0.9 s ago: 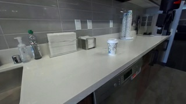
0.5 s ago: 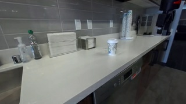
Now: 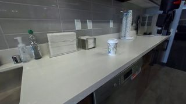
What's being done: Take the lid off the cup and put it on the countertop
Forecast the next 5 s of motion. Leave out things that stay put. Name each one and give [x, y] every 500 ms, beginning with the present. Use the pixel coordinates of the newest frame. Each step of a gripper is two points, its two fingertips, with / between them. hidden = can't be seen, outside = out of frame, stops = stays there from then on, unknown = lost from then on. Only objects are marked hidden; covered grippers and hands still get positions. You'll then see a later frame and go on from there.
gripper: [165, 30]/[159, 34] [165, 30]/[159, 34] [152, 27]/[146, 30] [132, 27]/[126, 29] [120, 32]/[114, 33] [117, 35]/[111, 36] [117, 36]/[111, 38] [117, 37]/[111, 39] [117, 38]/[111, 40] [117, 40]/[111, 42] [116, 40]/[111, 42]

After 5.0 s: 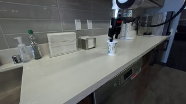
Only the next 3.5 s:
white plastic cup lid: [112, 41] [112, 40] [111, 38] [114, 34] [119, 38] [121, 44] [121, 47] [121, 48]
gripper: [116, 40]/[111, 42] [115, 39]/[111, 41] [114, 37]/[110, 39] [117, 33]/[112, 34] [123, 36]/[117, 37] [125, 43]/[119, 44] [125, 47]/[119, 48] [124, 41]/[117, 42]

